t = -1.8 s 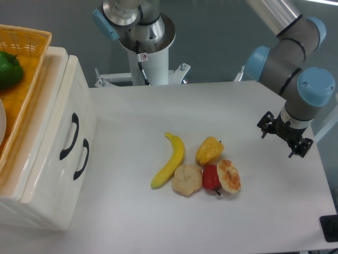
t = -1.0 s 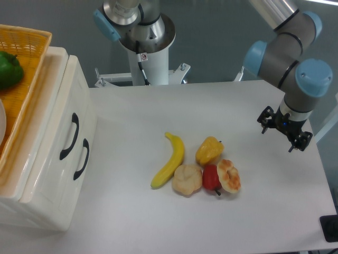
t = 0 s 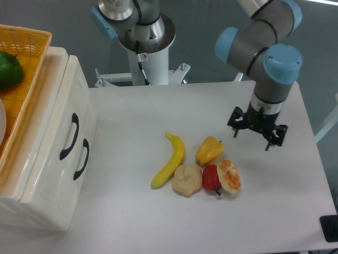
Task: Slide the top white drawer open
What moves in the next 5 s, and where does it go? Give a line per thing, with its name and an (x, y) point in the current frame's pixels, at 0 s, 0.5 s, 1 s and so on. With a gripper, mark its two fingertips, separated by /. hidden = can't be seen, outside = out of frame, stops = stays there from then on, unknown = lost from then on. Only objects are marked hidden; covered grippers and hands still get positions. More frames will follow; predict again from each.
gripper: (268, 148)/(239, 136) (225, 139)/(196, 128) (170, 134)/(140, 123) (137, 134)/(105, 125) (120, 134)/(87, 125) (105, 138)/(73, 128) (104, 141)/(72, 131) (104, 143)/(72, 133) (104, 145)/(73, 136) (103, 148)/(72, 138) (106, 147)/(75, 138)

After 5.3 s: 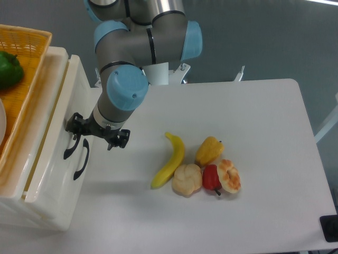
top white drawer: (23, 135) (25, 135) (28, 136) (32, 137) (34, 137) (33, 137) (39, 137) (47, 137) (56, 138) (67, 138) (75, 138)
gripper: (108, 147)/(77, 137) (109, 147)/(78, 138) (112, 148)/(80, 138) (116, 150)/(84, 141) (118, 149)/(86, 140) (116, 149)/(85, 140) (121, 151)/(90, 141) (129, 150)/(98, 141) (138, 149)/(107, 141) (149, 150)/(118, 141) (159, 150)/(127, 141)

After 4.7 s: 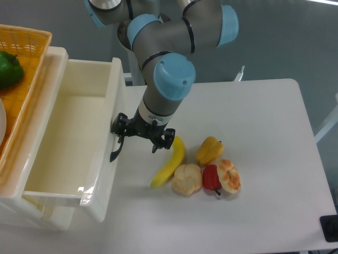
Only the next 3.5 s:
top white drawer: (70, 138) (78, 138) (85, 138) (91, 139) (95, 140) stops
gripper: (153, 150)/(121, 140) (163, 150)/(131, 141) (167, 149)/(136, 141) (173, 150)/(142, 142) (179, 150)/(148, 142) (174, 151)/(144, 143) (199, 152)/(168, 143) (240, 162)/(208, 149)

